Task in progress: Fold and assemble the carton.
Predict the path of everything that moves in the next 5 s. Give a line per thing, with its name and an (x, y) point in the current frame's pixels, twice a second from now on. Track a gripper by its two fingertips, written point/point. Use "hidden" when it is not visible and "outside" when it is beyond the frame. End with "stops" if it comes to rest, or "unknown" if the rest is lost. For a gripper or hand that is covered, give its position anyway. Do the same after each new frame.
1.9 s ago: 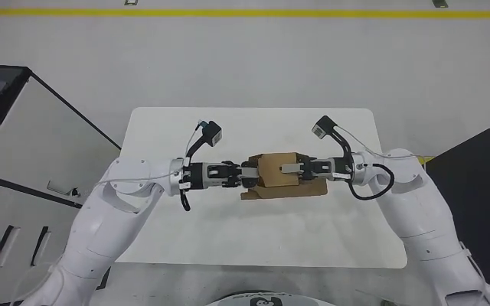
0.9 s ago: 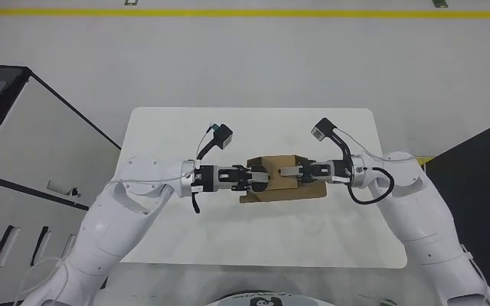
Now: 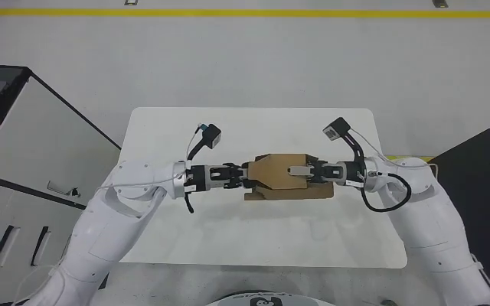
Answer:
brown cardboard carton: (286, 177) (287, 183) (288, 188) (287, 188) (290, 176) (291, 171) (291, 168) (292, 164) (292, 156) (291, 154) (290, 151)
robot's left gripper: (261, 174)/(261, 174) (262, 170)/(262, 170) (264, 169)/(265, 169) (264, 167)/(264, 167) (259, 161)/(259, 161) (269, 166)/(269, 166) (268, 162)/(269, 162) (273, 167)/(273, 167) (278, 173)/(278, 173) (284, 175)/(284, 175) (281, 175)/(282, 175)
robot's right gripper: (288, 172)/(287, 172) (290, 178)/(290, 178) (292, 187)/(291, 187) (289, 191)/(289, 191) (293, 172)/(293, 172) (293, 163)/(293, 163) (293, 162)/(293, 162) (292, 156)/(292, 156) (292, 149)/(292, 149) (291, 148)/(290, 148) (292, 142)/(292, 143)

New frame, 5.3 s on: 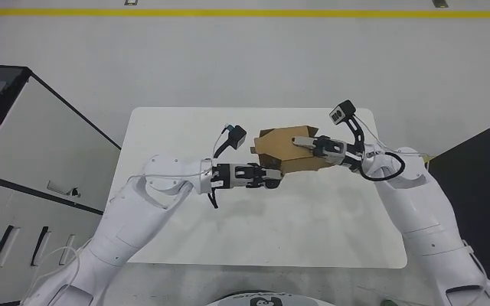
brown cardboard carton: (289, 150) (294, 162) (292, 171) (291, 174) (292, 171) (293, 169) (294, 163) (297, 153) (298, 150) (295, 154) (293, 158)
robot's left gripper: (283, 175)/(283, 175) (268, 162)/(268, 162) (266, 156)/(266, 156) (265, 153)/(265, 153) (265, 154)/(265, 154) (264, 153)/(264, 153) (242, 143)/(242, 143) (247, 154)/(248, 154) (266, 161)/(266, 161) (273, 163)/(273, 163) (281, 168)/(281, 168)
robot's right gripper: (291, 143)/(291, 143) (295, 154)/(295, 154) (295, 165)/(295, 165) (293, 170)/(293, 171) (293, 174)/(292, 174) (293, 173)/(293, 173) (302, 154)/(302, 154) (304, 146)/(304, 147) (302, 143)/(302, 144) (299, 149)/(299, 149) (295, 153)/(294, 153)

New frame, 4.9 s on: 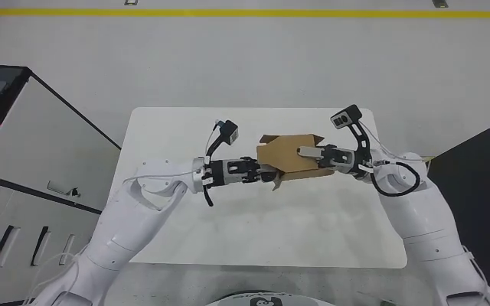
brown cardboard carton: (292, 158) (299, 157) (305, 154) (299, 155) (296, 158) (298, 155) (300, 151) (300, 143) (295, 144) (292, 151) (292, 150)
robot's left gripper: (279, 167)/(279, 167) (276, 160)/(276, 160) (270, 157)/(271, 157) (281, 165)/(281, 165) (282, 163)/(282, 163) (285, 165)/(285, 165) (274, 155)/(274, 155) (271, 156)/(271, 156) (282, 163)/(282, 163) (283, 164)/(283, 164) (280, 161)/(280, 161)
robot's right gripper: (295, 153)/(295, 153) (299, 150)/(299, 150) (310, 145)/(310, 145) (302, 148)/(302, 148) (300, 153)/(300, 153) (295, 155)/(295, 155) (306, 148)/(306, 148) (304, 136)/(304, 136) (297, 140)/(297, 140) (295, 148)/(295, 148) (294, 147)/(294, 147)

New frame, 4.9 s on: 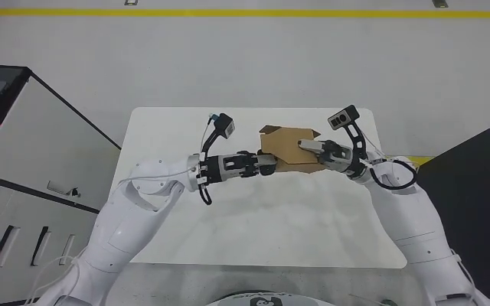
robot's left gripper: (278, 160)/(278, 159) (281, 160)/(281, 160) (282, 162)/(282, 162) (268, 148)/(268, 148) (258, 138)/(258, 138) (257, 133)/(257, 133) (268, 135)/(268, 134) (277, 142)/(277, 142) (274, 141)/(274, 141) stops

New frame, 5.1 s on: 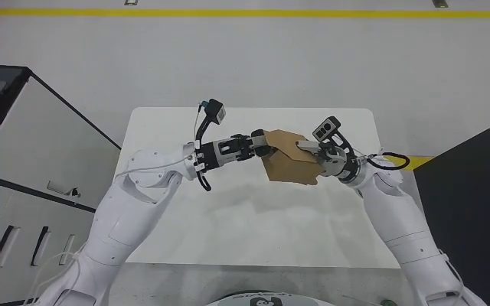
robot's left gripper: (272, 140)/(272, 139) (267, 136)/(267, 136) (262, 136)/(262, 136) (274, 146)/(274, 146) (278, 151)/(278, 150) (280, 153)/(280, 153) (279, 153)/(279, 153) (276, 150)/(276, 150) (276, 151)/(276, 151) stops

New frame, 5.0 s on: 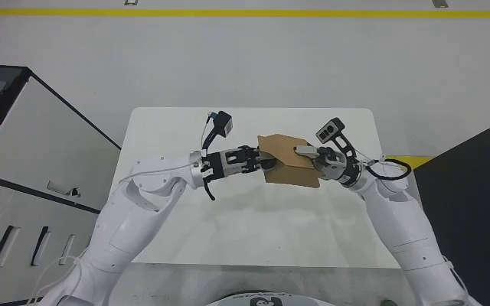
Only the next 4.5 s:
brown cardboard carton: (289, 161) (291, 160) (296, 159) (297, 161) (300, 160) stops
robot's left gripper: (278, 153)/(278, 153) (278, 153)/(278, 153) (254, 132)/(254, 131) (268, 139)/(268, 139) (271, 144)/(271, 144) (277, 151)/(277, 151) (275, 148)/(276, 148) (278, 154)/(278, 153) (283, 159)/(283, 159) (285, 162)/(285, 162)
robot's right gripper: (291, 153)/(291, 153) (292, 153)/(292, 153) (300, 148)/(300, 149) (292, 158)/(291, 158) (299, 153)/(299, 153) (300, 153)/(300, 153) (301, 153)/(301, 154) (304, 152)/(304, 152) (303, 155)/(303, 155) (303, 157)/(302, 158)

